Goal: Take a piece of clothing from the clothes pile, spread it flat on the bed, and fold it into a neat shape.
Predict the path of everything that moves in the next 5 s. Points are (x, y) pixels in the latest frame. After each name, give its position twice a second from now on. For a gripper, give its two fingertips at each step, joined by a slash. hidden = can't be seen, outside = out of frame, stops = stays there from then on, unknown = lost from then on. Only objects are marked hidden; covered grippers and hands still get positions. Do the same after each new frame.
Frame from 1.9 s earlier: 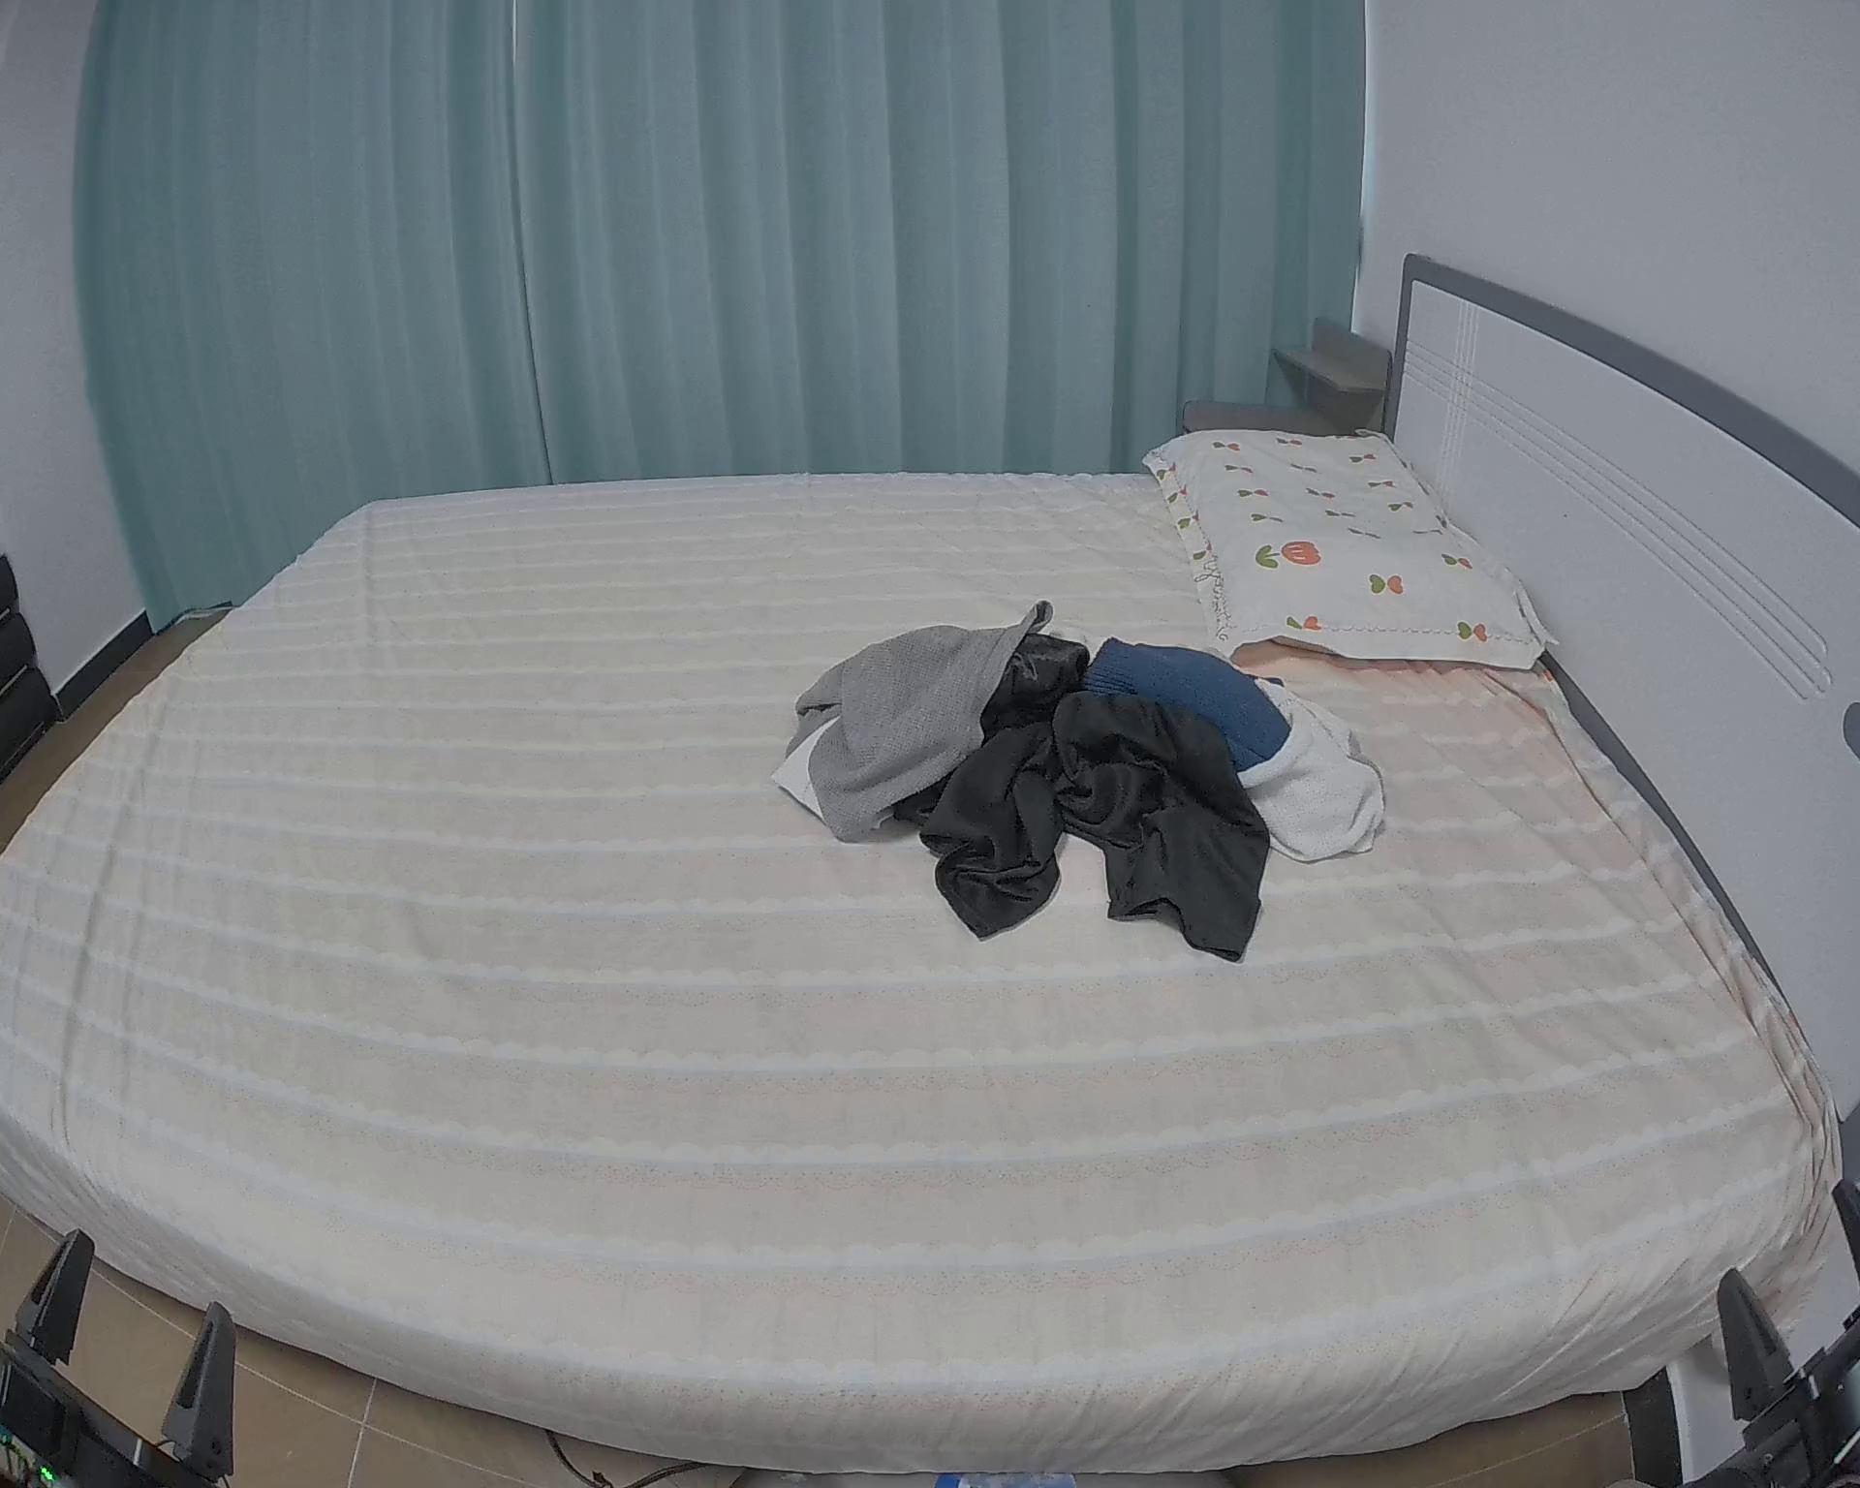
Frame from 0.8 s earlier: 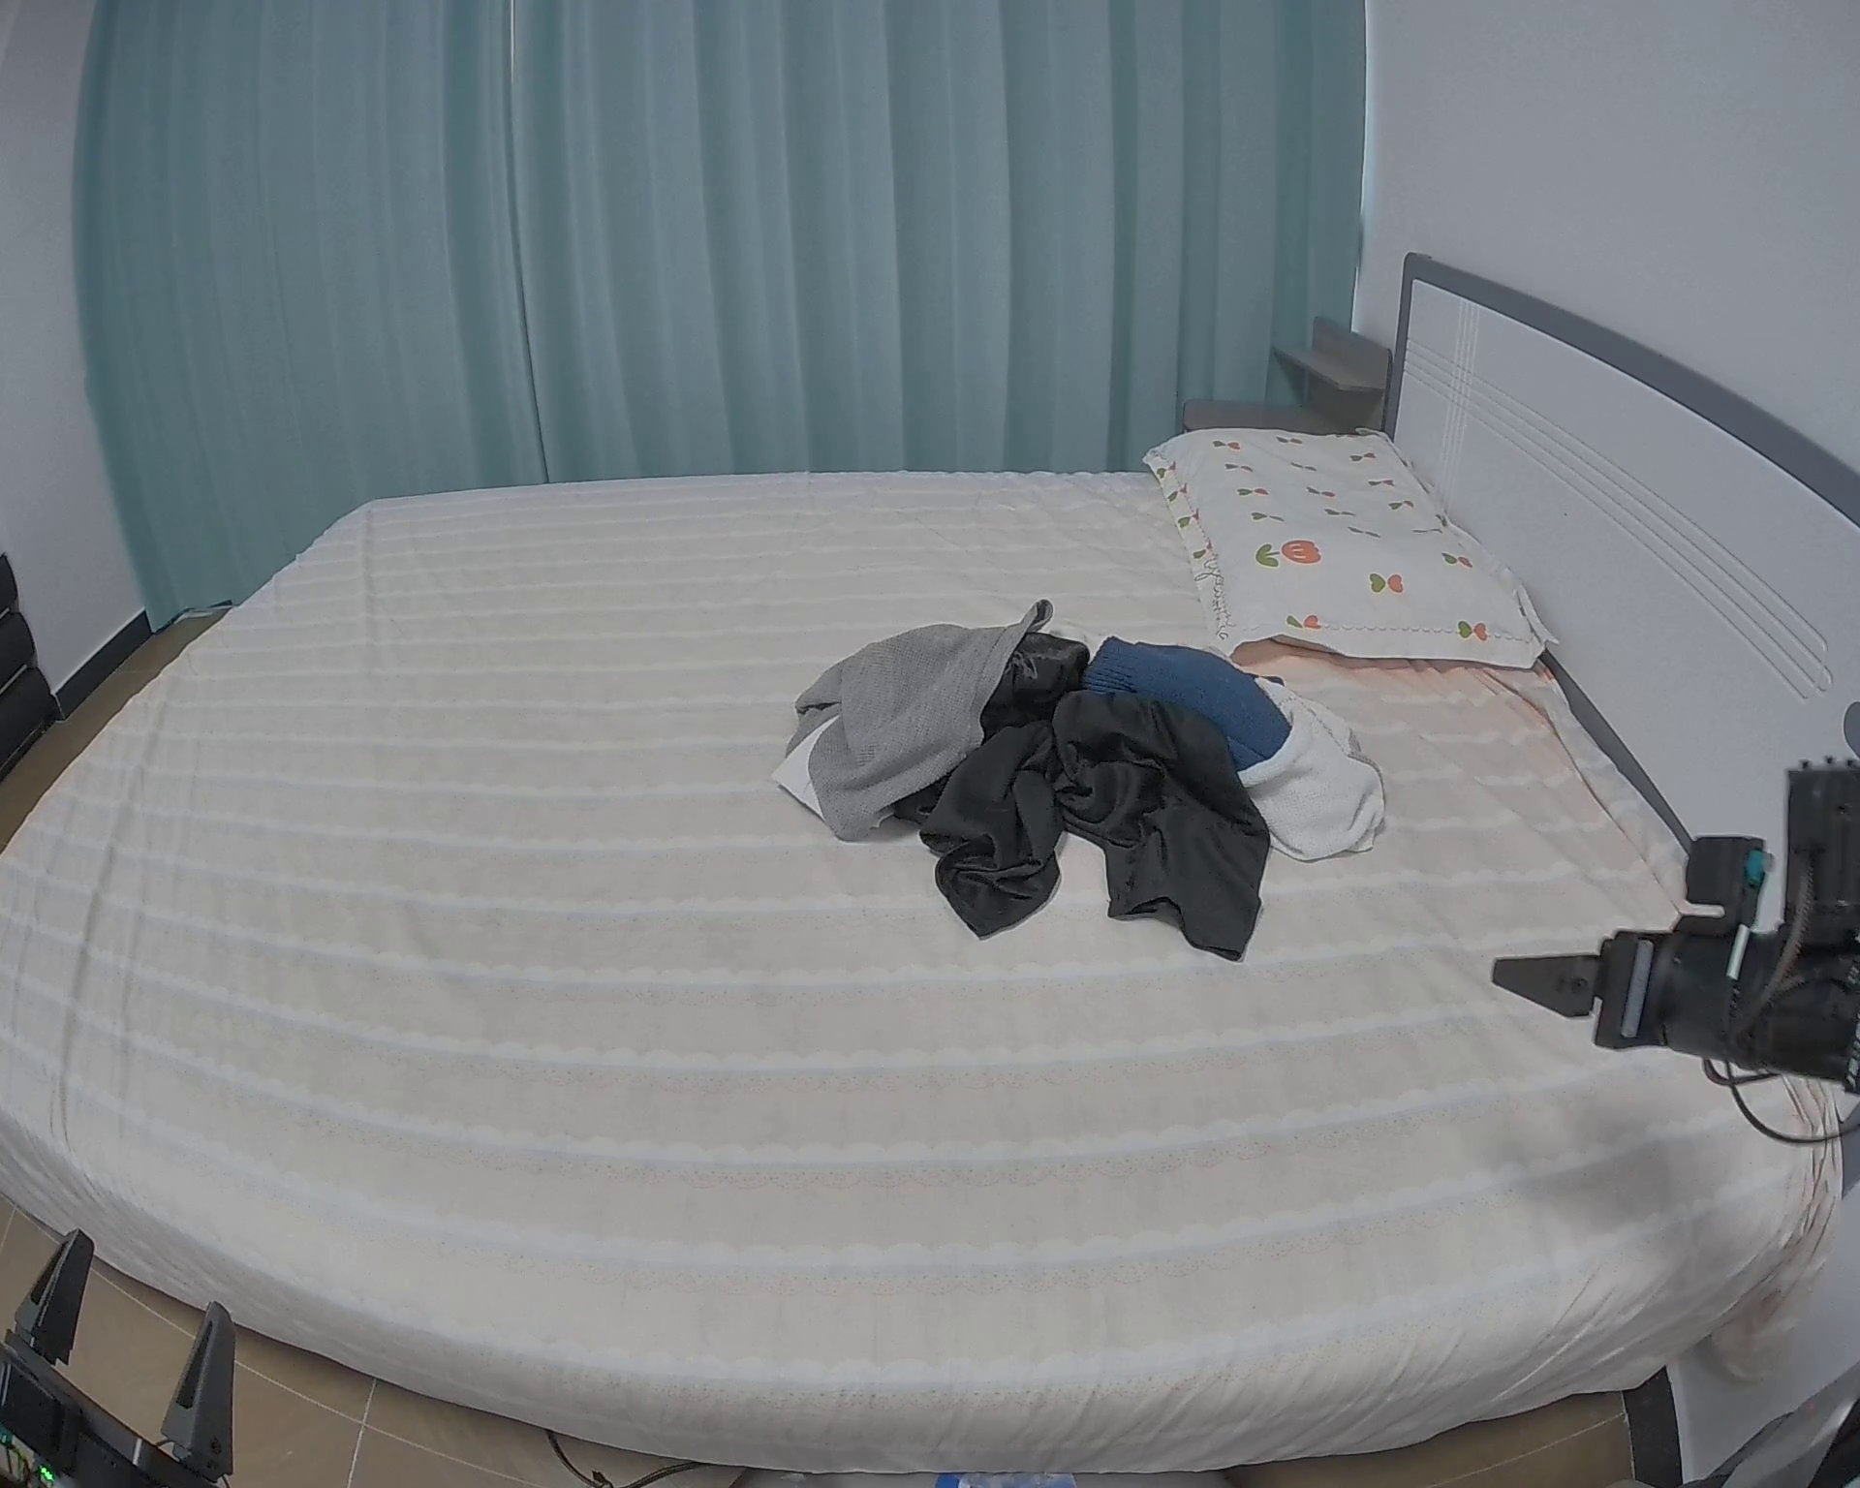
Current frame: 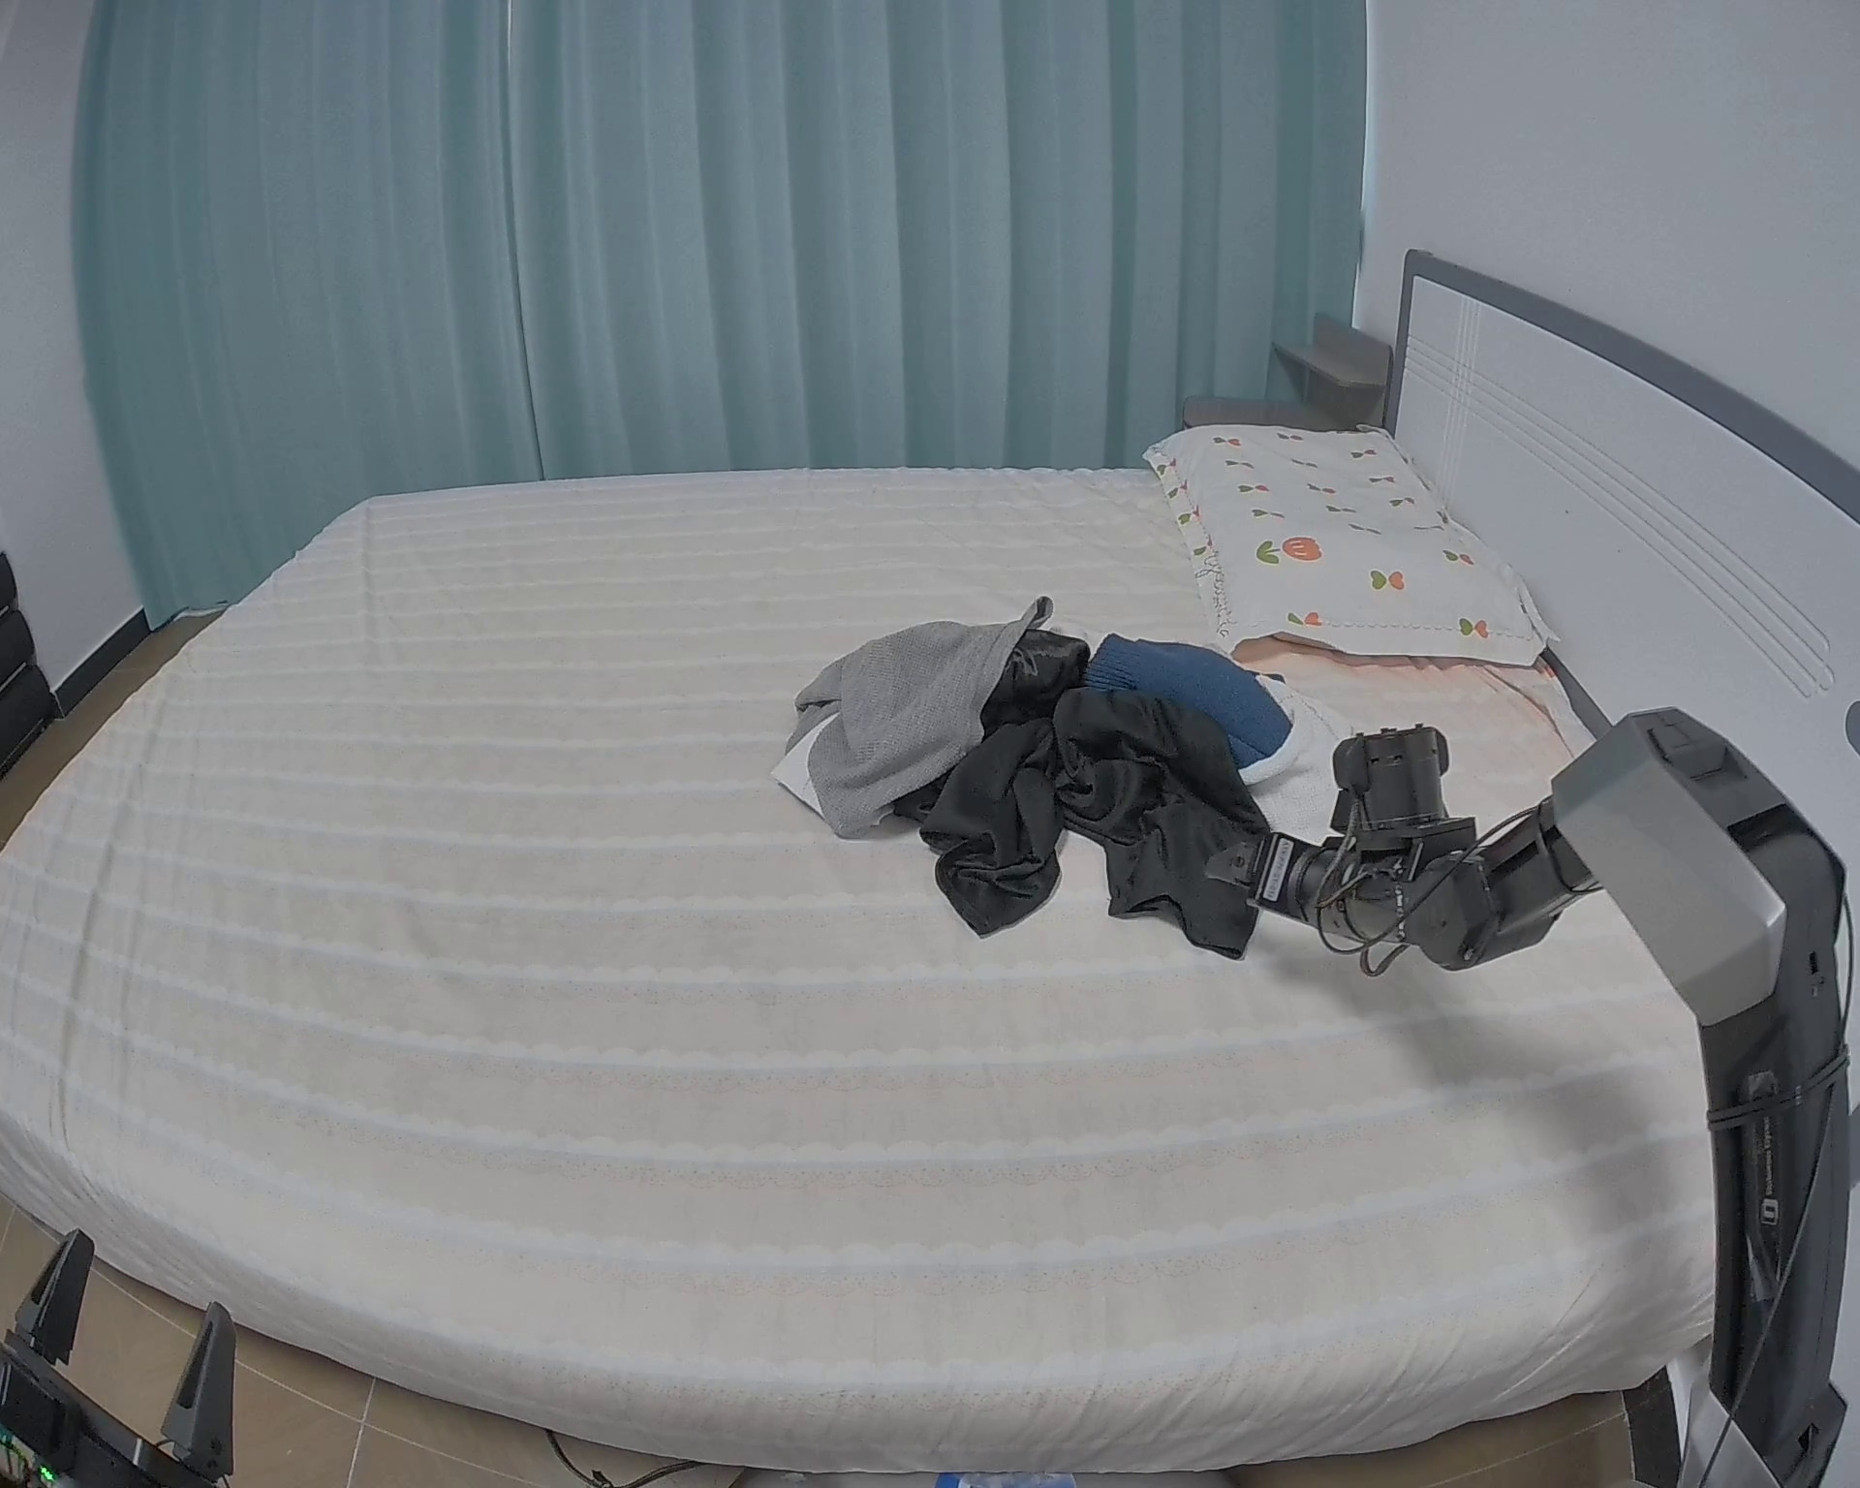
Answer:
black T-shirt: (1104, 811) (1104, 811) (1106, 815) (1111, 825) (1183, 856) (1247, 883) (1268, 885) (1270, 862) (1262, 846) stops
robot's left gripper: (90, 1238)/(221, 1310) (90, 1238)/(221, 1310) (90, 1238)/(221, 1310) (90, 1238)/(221, 1310) (89, 1237)/(220, 1309) (23, 1072)/(120, 1145) (313, 984)/(444, 1046) (710, 1003)/(863, 1028) (909, 1001)/(1052, 1010) (951, 946)/(1092, 929) (956, 923)/(1058, 906)
robot's right gripper: (1209, 858)/(1306, 896) (1164, 888)/(1233, 915) (1194, 922)/(1201, 925) (1235, 949)/(1242, 952) (1344, 706)/(1350, 711) (1400, 618)/(1404, 624) (1414, 553)/(1417, 560) (1396, 473)/(1399, 481) (1367, 460)/(1370, 469) (1345, 397)/(1347, 407) (1383, 356)/(1384, 366)

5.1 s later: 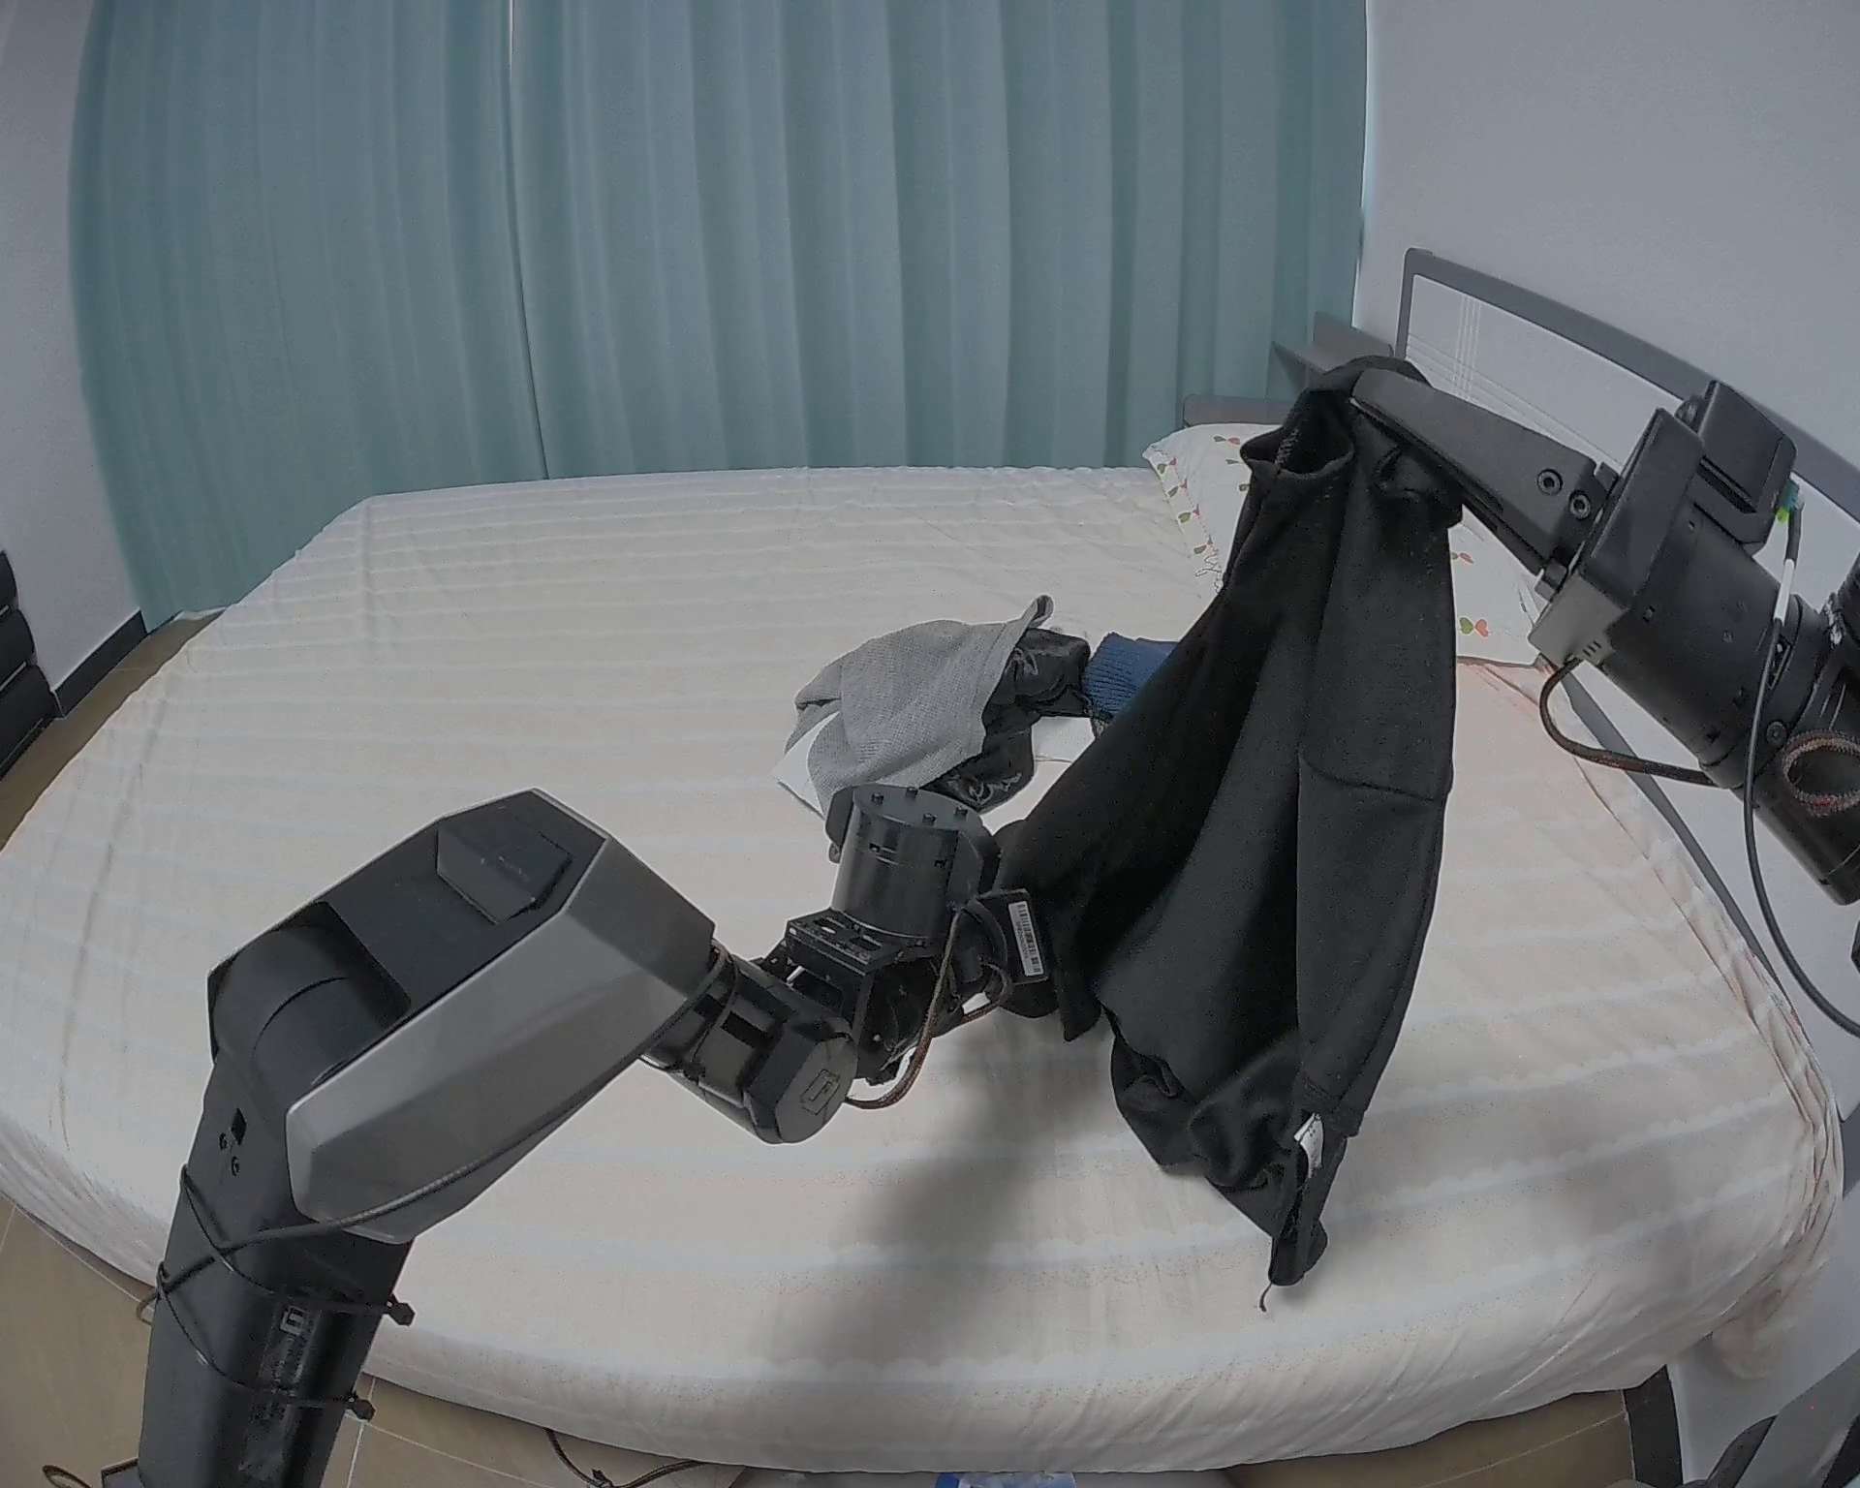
black T-shirt: (1264, 846) (1255, 881) (1183, 921) (1104, 946) (1069, 1005) (1052, 1000) (1067, 988) (1081, 971) stops
robot's left gripper: (979, 912)/(1027, 902) (944, 938)/(952, 935) (858, 777)/(867, 771) (783, 763)/(791, 755) (798, 914)/(805, 907) (771, 924)/(778, 917) (743, 891)/(749, 883) (729, 880)/(735, 872) (723, 869)/(728, 862) (714, 854)/(720, 845) (696, 861)/(701, 853)
robot's right gripper: (1392, 366)/(1393, 376) (1418, 486)/(1421, 494) (1357, 507)/(1362, 513) (1341, 585)/(1346, 592) (1290, 782)/(1296, 788) (1273, 812)/(1279, 818) (1282, 795)/(1288, 802) (1292, 776)/(1298, 782) (1293, 765)/(1299, 772) (1297, 736)/(1303, 742) (1295, 739)/(1301, 745)

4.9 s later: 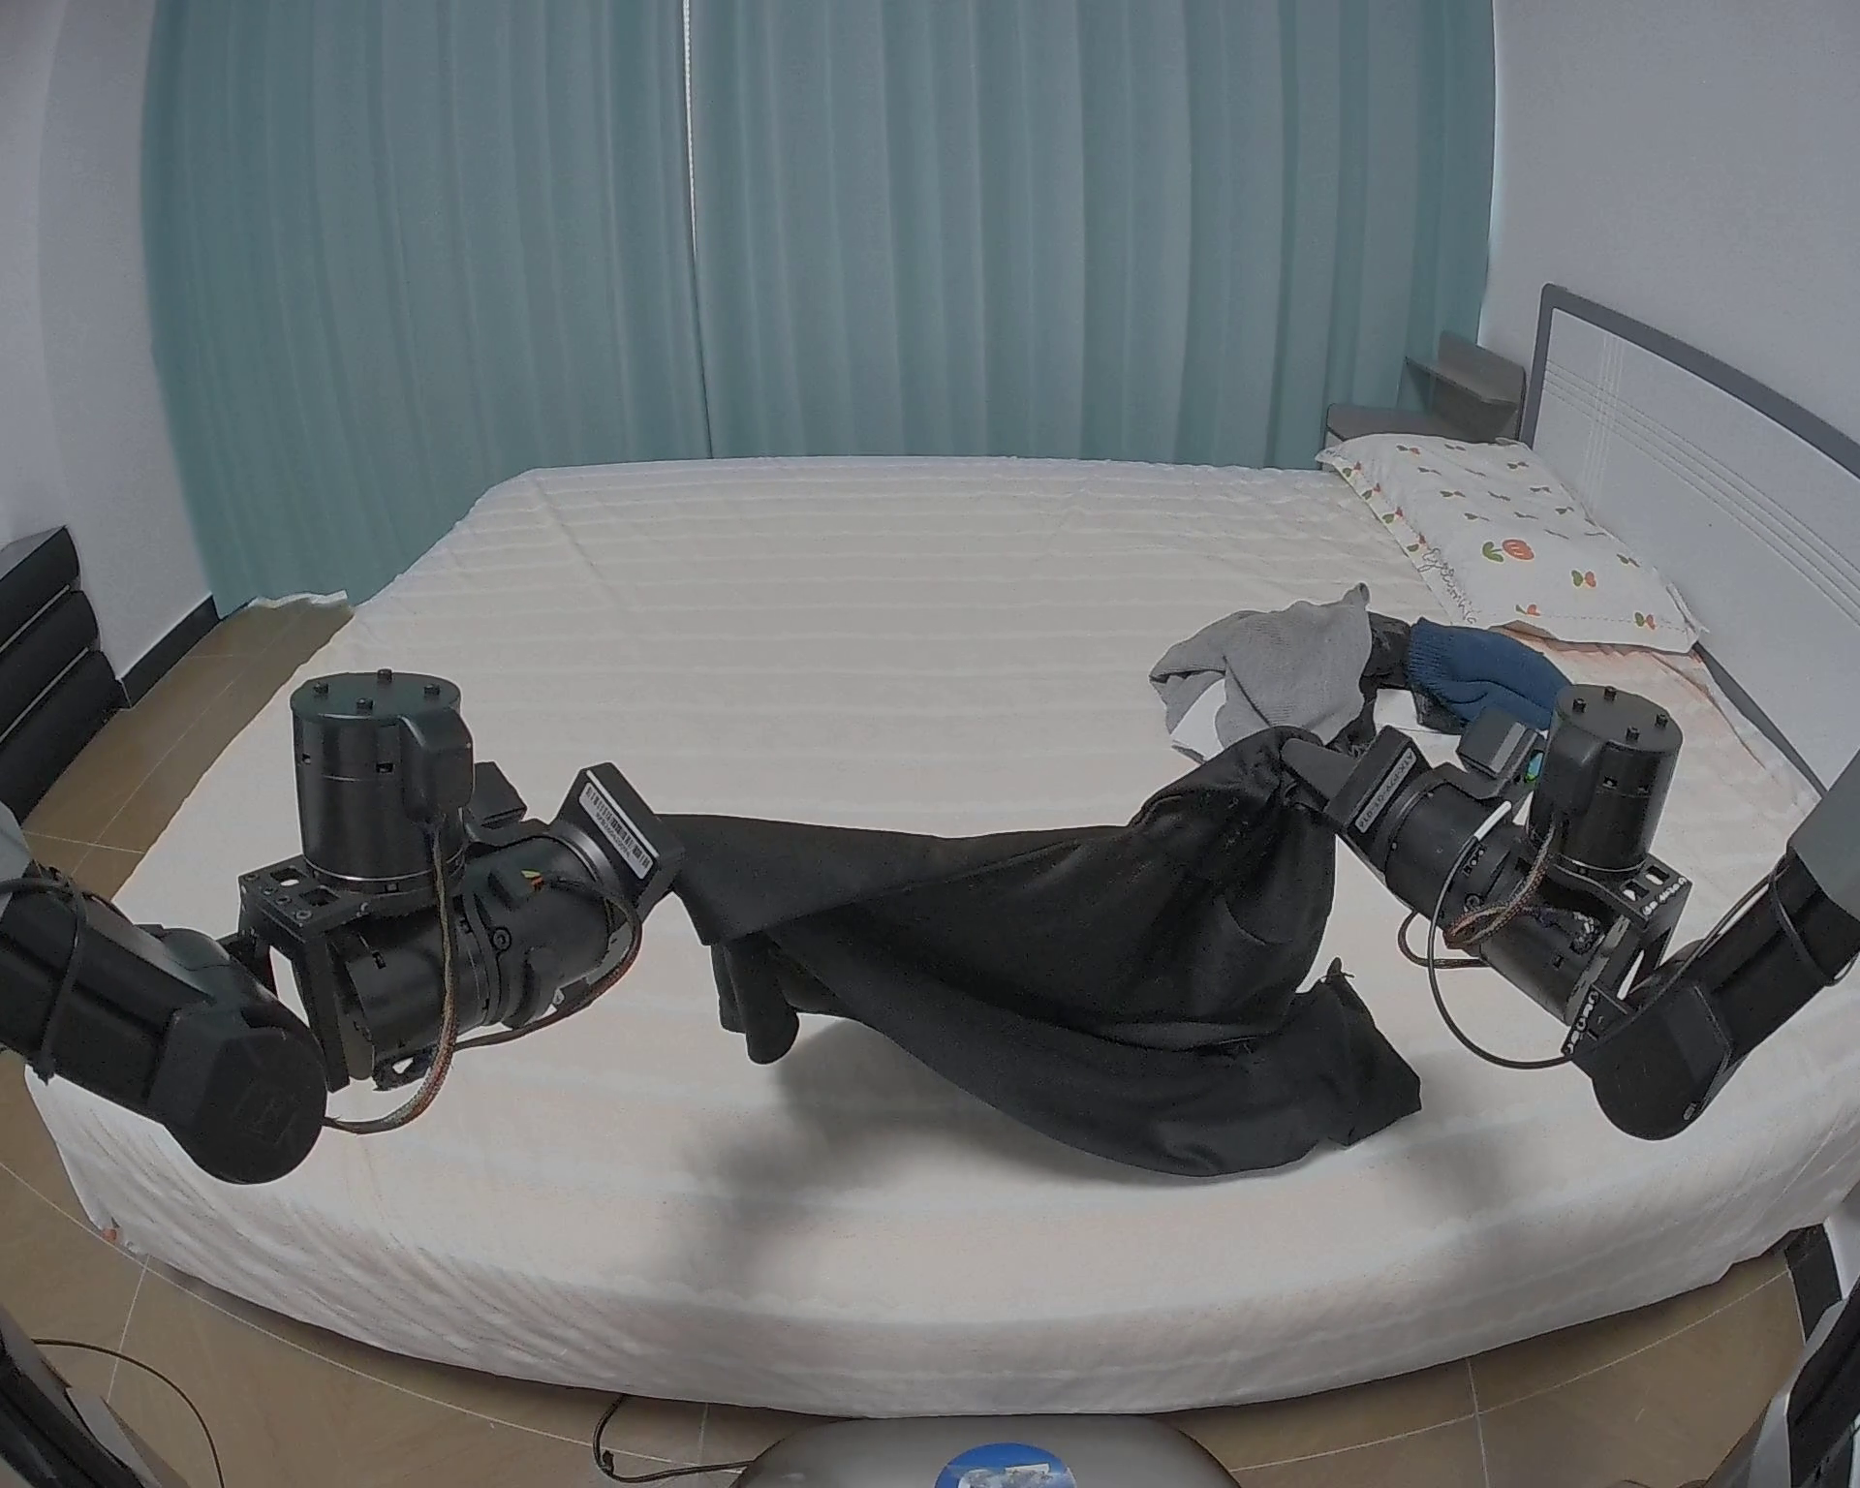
black T-shirt: (1069, 965) (1067, 982) (1072, 1006) (1085, 943) (1119, 829) (1137, 816) (1116, 917) (1080, 1029) (1056, 1095) (1052, 1119) (1052, 1122)
robot's left gripper: (701, 851)/(707, 843) (691, 887)/(697, 879) (711, 951)/(718, 943) (688, 921)/(695, 912) (631, 716)/(638, 703) (723, 711)/(731, 700) (787, 745)/(793, 736) (783, 823)/(788, 815) (787, 923)/(809, 896) (717, 984)/(790, 880) (733, 1025)/(814, 920)
robot's right gripper: (1296, 737)/(1302, 744) (1313, 759)/(1319, 765) (1382, 784)/(1387, 791) (1539, 685)/(1542, 694) (1727, 234)/(1729, 247) (1518, 306)/(1523, 317) (1397, 423)/(1403, 431) (1280, 540)/(1286, 545) (1210, 695)/(1247, 722) (1238, 782)/(1311, 850) (1287, 828)/(1331, 928)

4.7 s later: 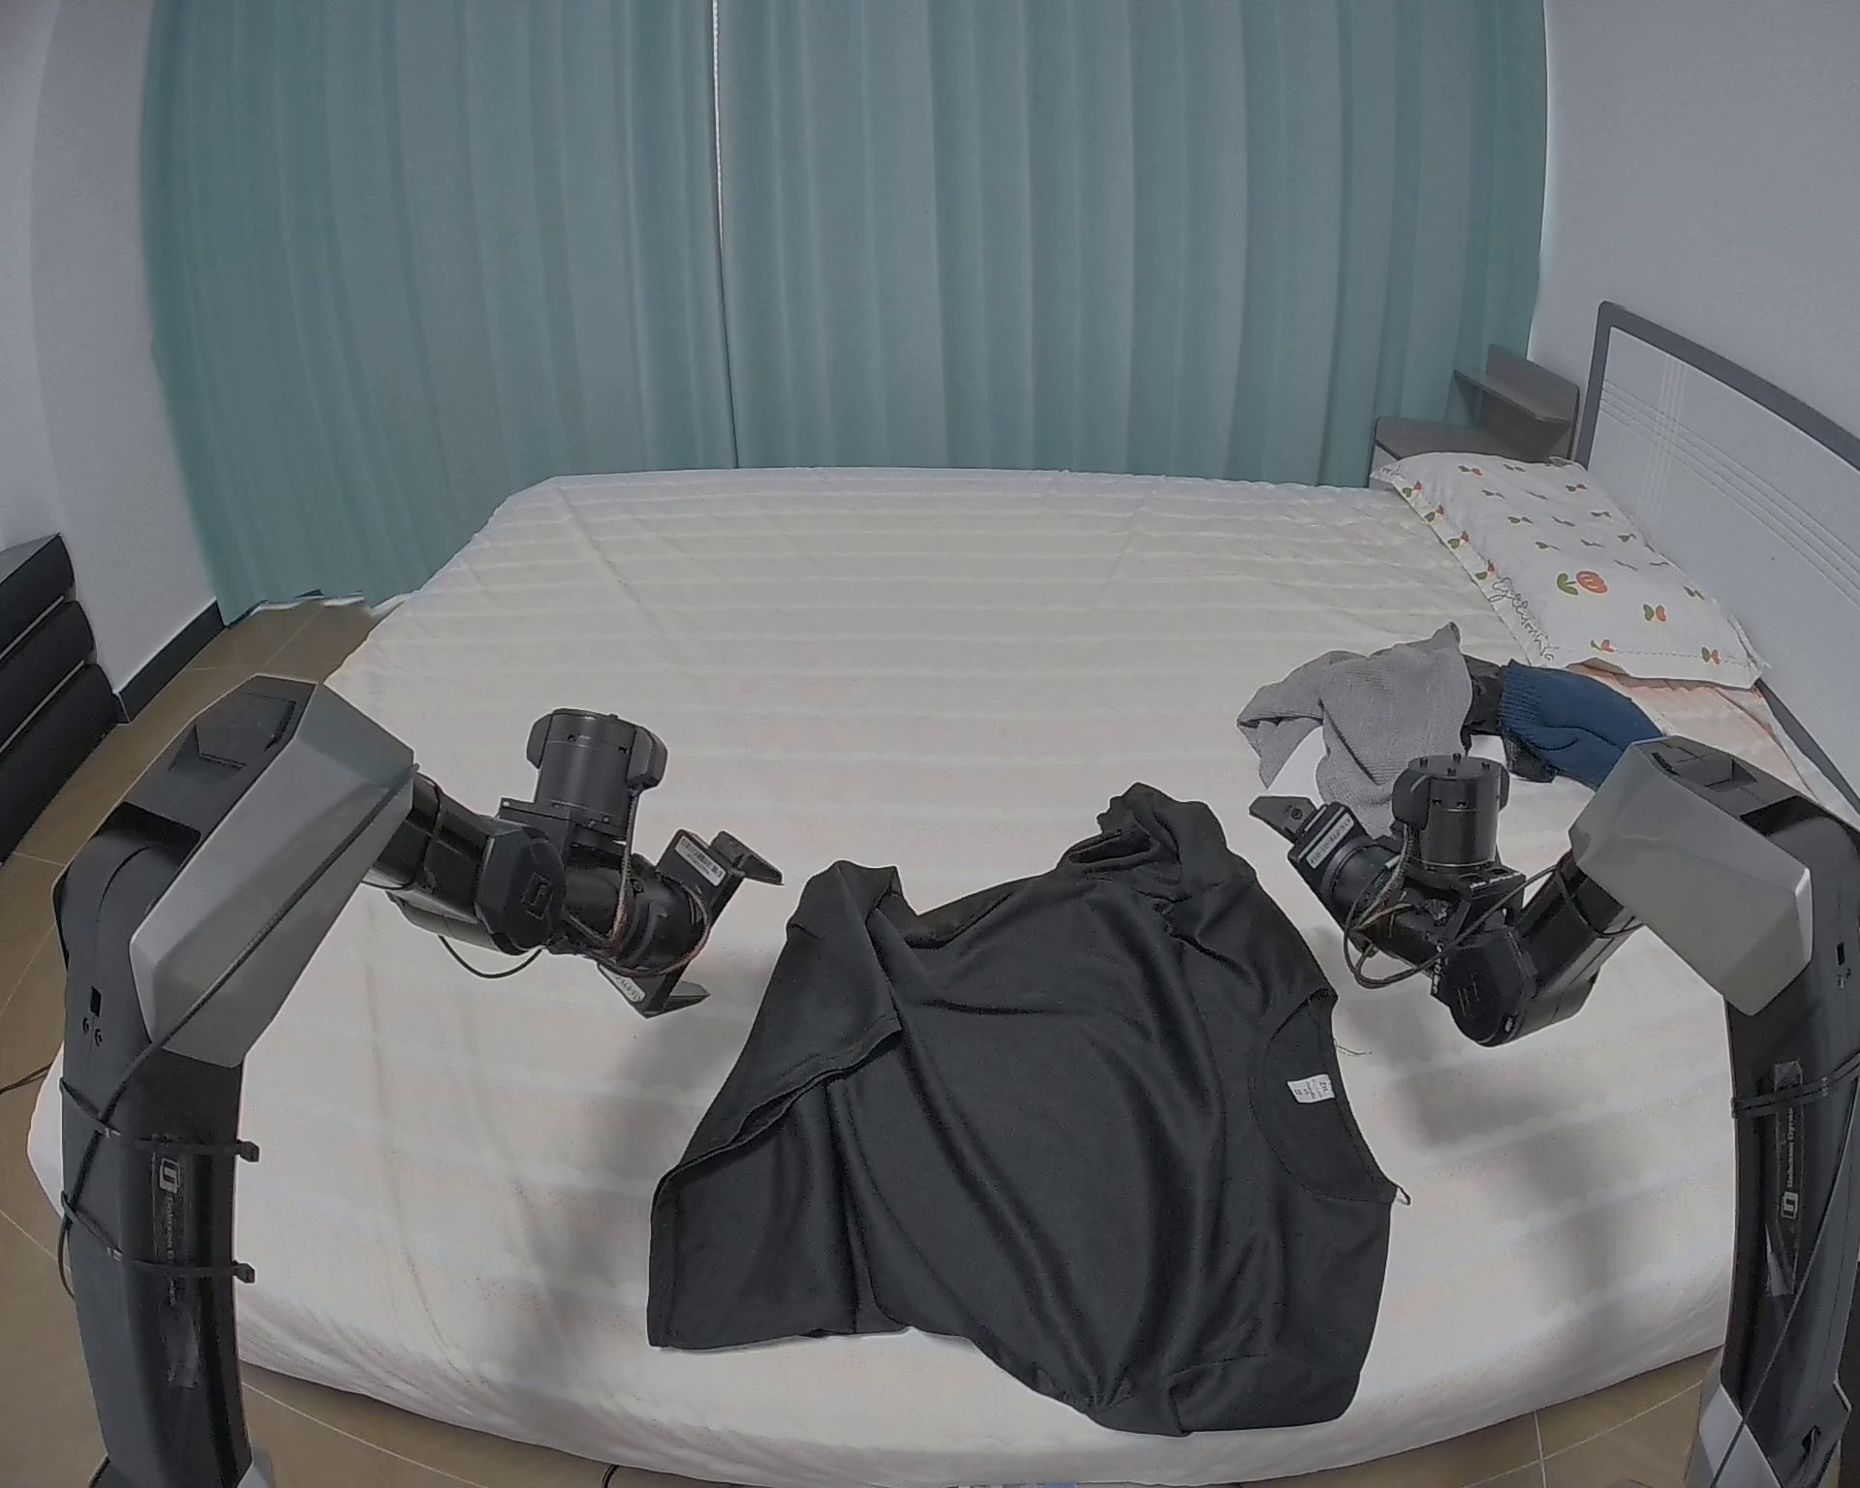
black T-shirt: (1052, 1122) (1052, 1122) (1052, 1122) (1052, 1122) (1050, 1119) (1038, 1104) (1038, 1104) (1038, 1104) (1031, 1099) stops
robot's left gripper: (702, 992)/(772, 885) (754, 1023)/(847, 926) (841, 1034)/(946, 943) (889, 1043)/(994, 959) (784, 972)/(871, 884) (626, 889)/(692, 793) (619, 932)/(687, 839) (641, 963)/(701, 890) (627, 870)/(632, 863) (597, 838)/(601, 832) (594, 845)/(598, 839)
robot's right gripper: (1269, 802)/(1329, 887) (1286, 851)/(1327, 951) (1270, 894)/(1309, 988) (1267, 906)/(1307, 1000) (1271, 904)/(1310, 997) (1272, 904)/(1311, 997) (1272, 904)/(1311, 998) (1273, 901)/(1311, 995) (1296, 881)/(1337, 971) (1266, 882)/(1323, 960) (1279, 900)/(1295, 918)

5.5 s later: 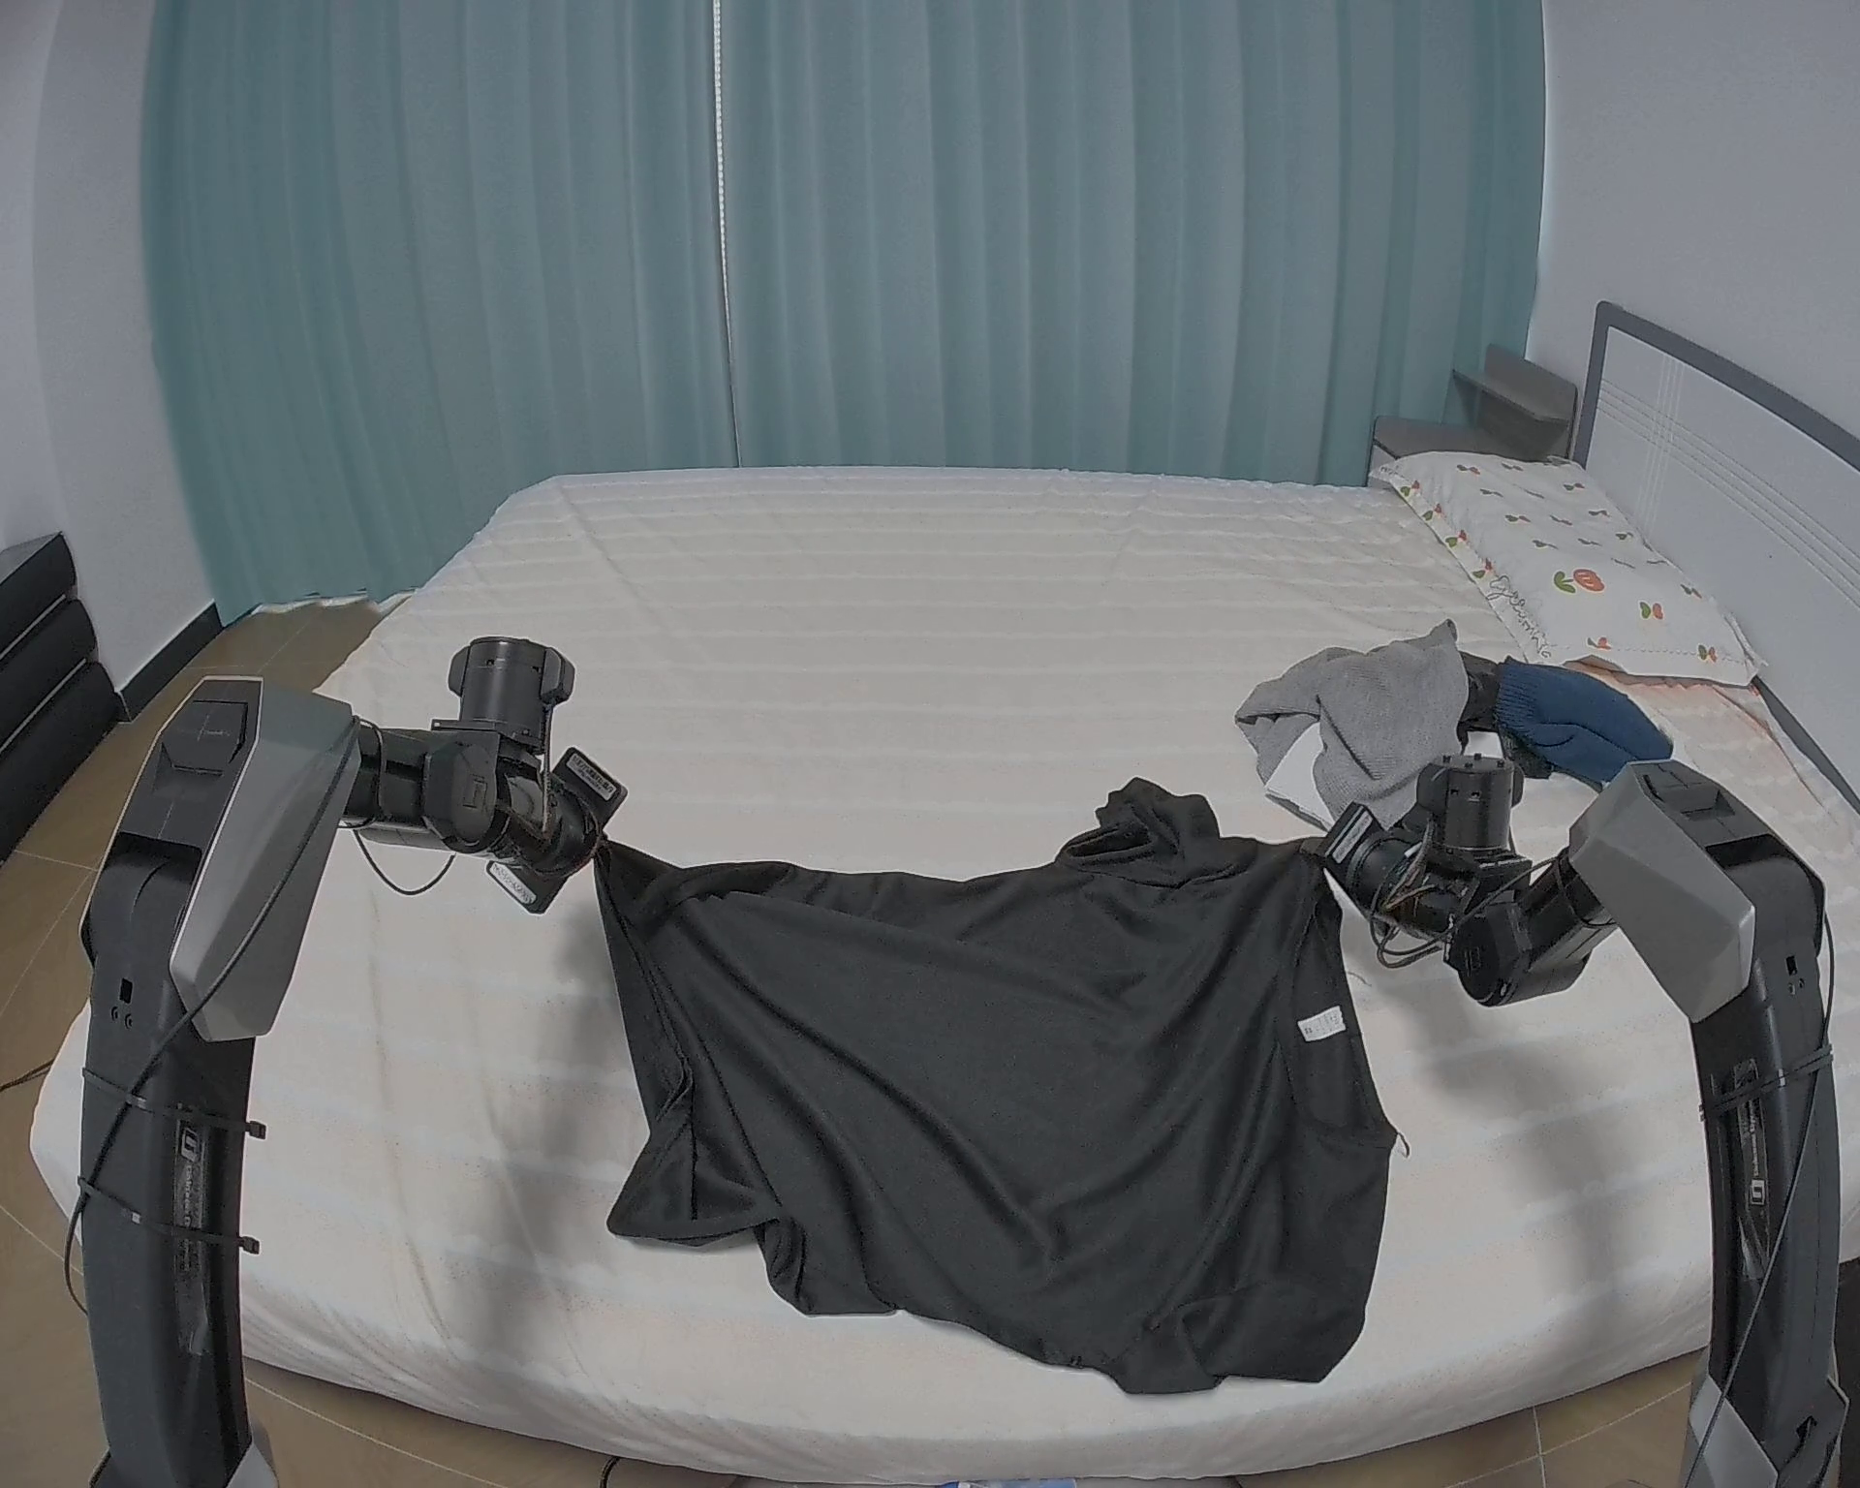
black T-shirt: (1011, 1081) (1011, 1070) (1011, 1071) (1010, 1067) (1009, 1057) (1008, 997) (1008, 963) stops
robot's left gripper: (594, 849)/(599, 843) (605, 861)/(609, 854) (570, 914)/(640, 819) (561, 1004)/(637, 900) (598, 1128)/(679, 1013) (606, 1165)/(685, 1051) (611, 1150)/(681, 1034) (610, 1146)/(679, 1030) (603, 1136)/(671, 1024) (617, 1116)/(685, 1006) (640, 1088)/(725, 997)
robot's right gripper: (1322, 825)/(1325, 829) (1334, 773)/(1337, 777) (1315, 779)/(1371, 852) (1335, 873)/(1397, 951) (1337, 986)/(1406, 1058) (1299, 1070)/(1377, 1133) (1258, 1088)/(1333, 1157) (1263, 1107)/(1282, 1125) (1309, 1099)/(1313, 1103) (1383, 1043)/(1386, 1048) (1411, 1022)/(1414, 1026)

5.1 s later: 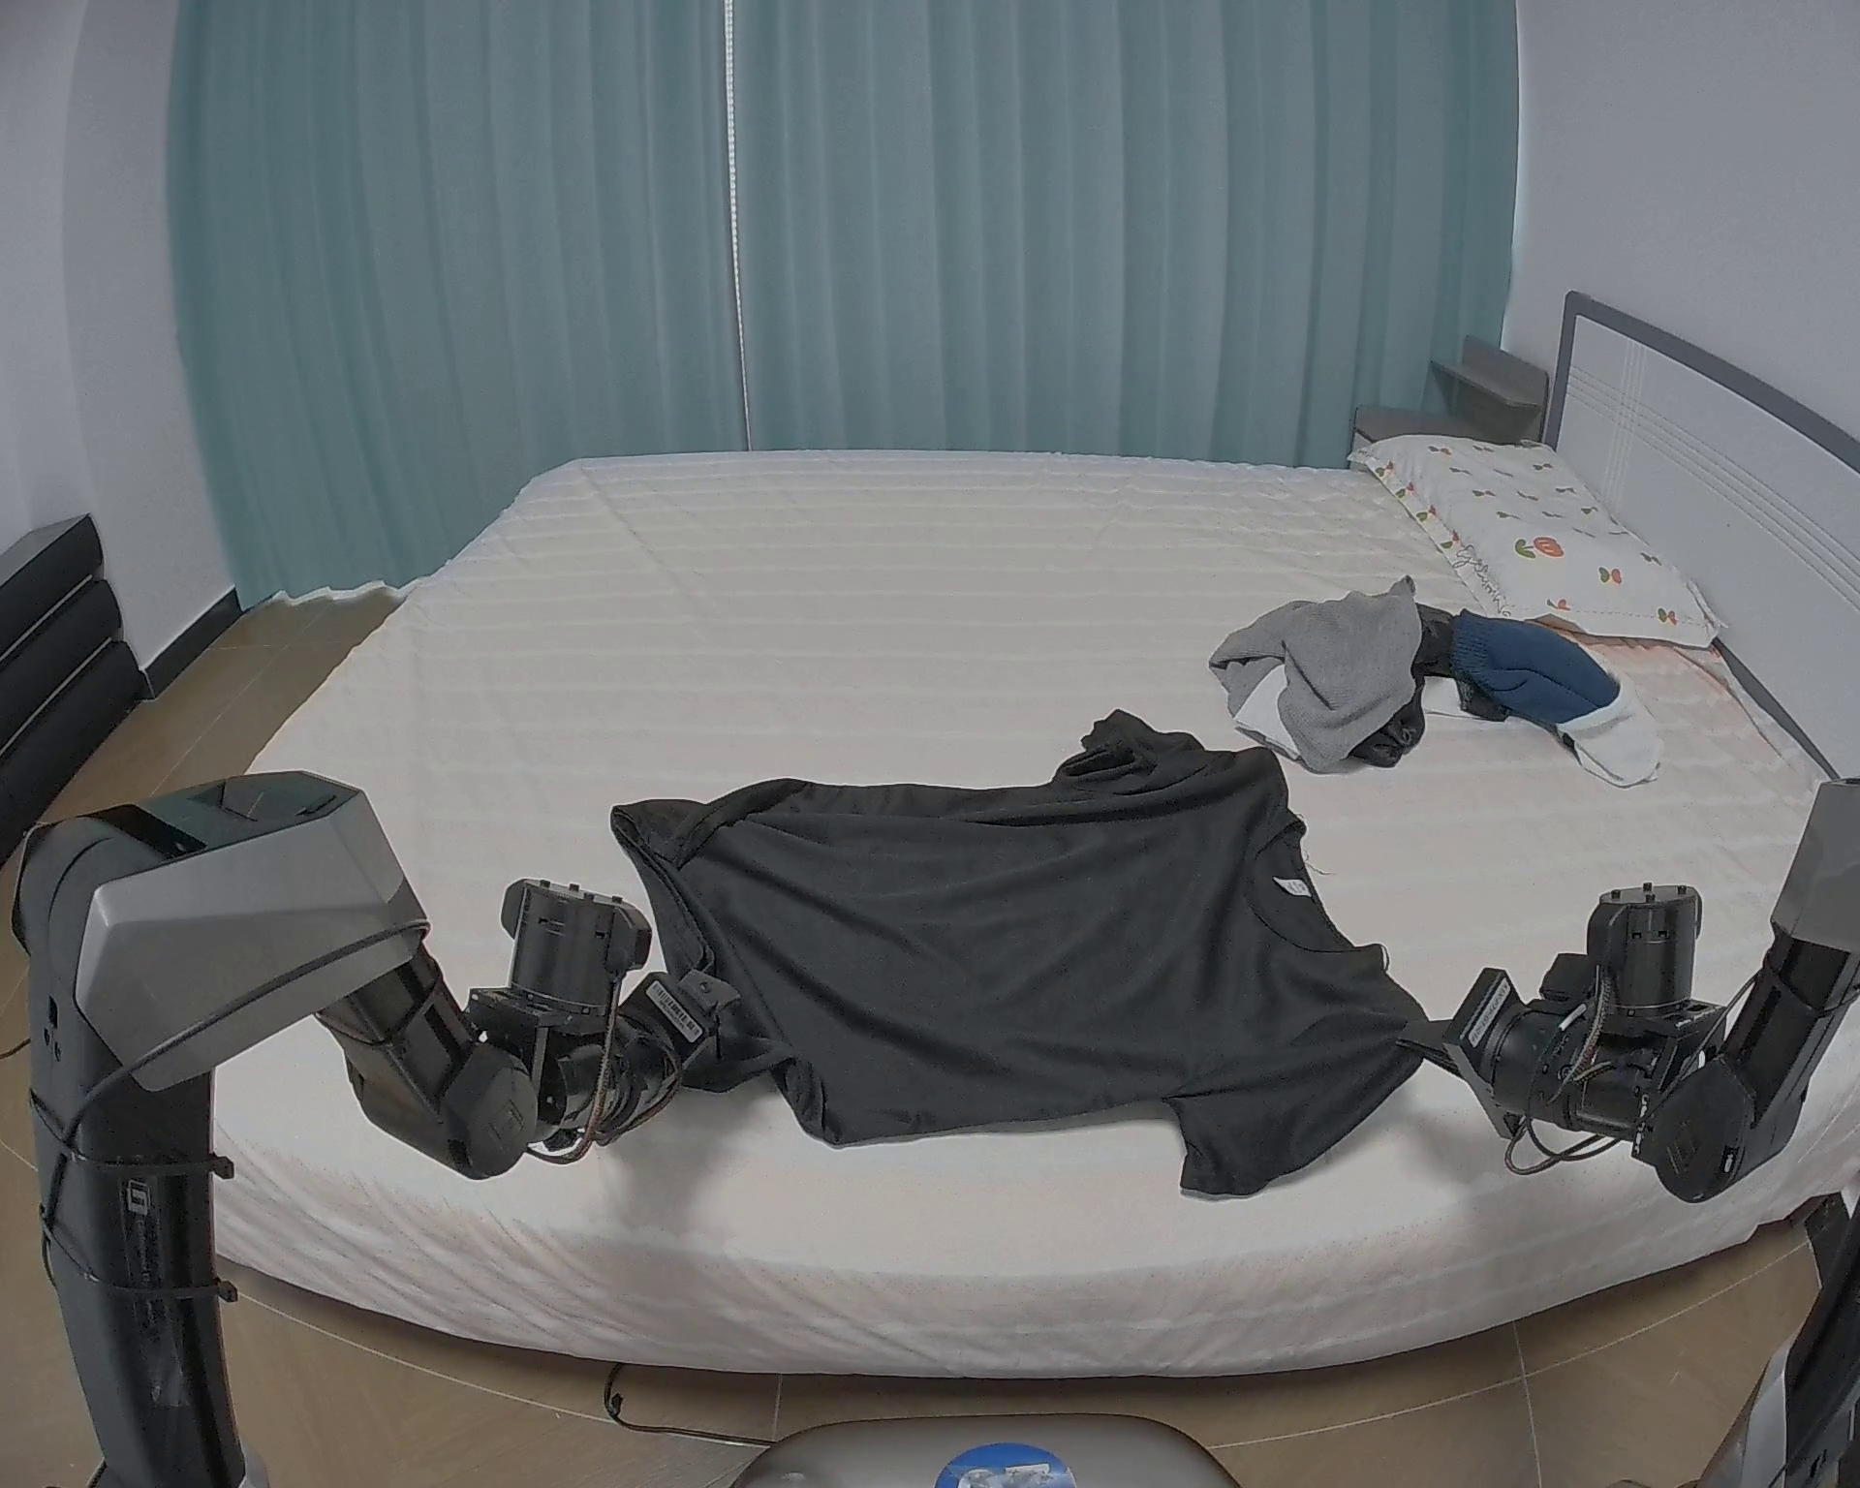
black T-shirt: (1020, 956) (1020, 956) (1006, 933) (997, 921) (996, 924) (994, 926) (994, 929) (997, 958) (999, 989) stops
robot's left gripper: (647, 1090)/(732, 1001) (646, 1063)/(651, 1058) (556, 1000)/(561, 994) (546, 988)/(550, 981) (557, 1010)/(561, 1004) (557, 1018)/(561, 1011) (556, 1022)/(560, 1015) (558, 1090)/(563, 1085) (570, 1167)/(576, 1163) (518, 1160)/(616, 1079) (493, 1114)/(579, 1024)
robot's right gripper: (1410, 1022)/(1414, 1026) (1409, 1020)/(1412, 1025) (1376, 939)/(1379, 944) (1316, 907)/(1319, 911) (1288, 919)/(1349, 987) (1281, 1000)/(1346, 1060) (1303, 1069)/(1307, 1072) (1389, 1170)/(1393, 1174) (1406, 1249)/(1413, 1253) (1369, 1138)/(1444, 1189) (1365, 1101)/(1431, 1170)

